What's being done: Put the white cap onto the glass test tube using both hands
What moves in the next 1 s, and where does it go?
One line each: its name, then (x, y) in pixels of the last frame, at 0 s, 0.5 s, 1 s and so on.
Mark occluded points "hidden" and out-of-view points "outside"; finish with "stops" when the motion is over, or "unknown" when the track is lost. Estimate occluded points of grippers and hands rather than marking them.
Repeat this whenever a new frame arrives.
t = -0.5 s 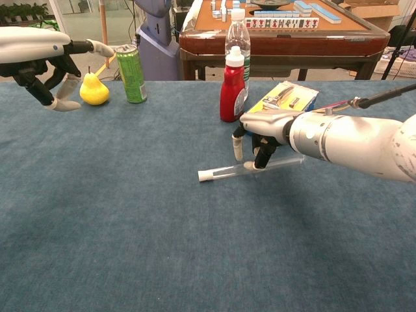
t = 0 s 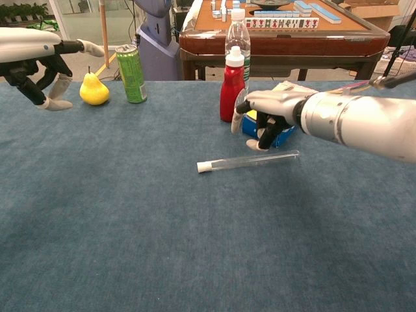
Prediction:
robot's left hand: (67, 97) (10, 89) outside
robot's right hand: (263, 133) (390, 71) outside

